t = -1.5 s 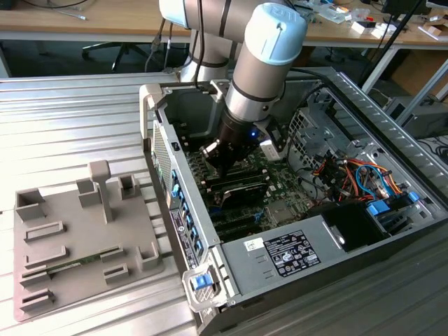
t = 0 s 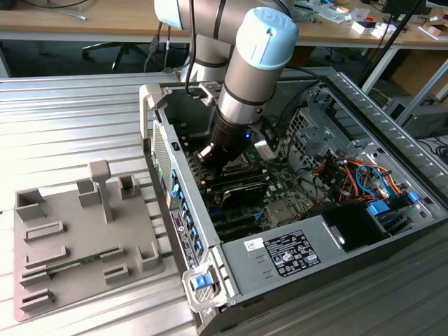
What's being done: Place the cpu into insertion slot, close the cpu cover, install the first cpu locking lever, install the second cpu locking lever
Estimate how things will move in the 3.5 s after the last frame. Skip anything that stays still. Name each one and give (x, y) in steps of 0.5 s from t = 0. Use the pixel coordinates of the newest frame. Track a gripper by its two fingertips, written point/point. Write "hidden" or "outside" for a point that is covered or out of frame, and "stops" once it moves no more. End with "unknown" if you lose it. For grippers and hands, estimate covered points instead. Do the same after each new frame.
gripper: (218, 171)/(218, 171) (217, 169)/(217, 170) (217, 169)/(217, 169) (219, 168)/(218, 168) (230, 165)/(230, 165) (239, 162)/(239, 162) (242, 157)/(241, 157) (244, 149)/(244, 150)

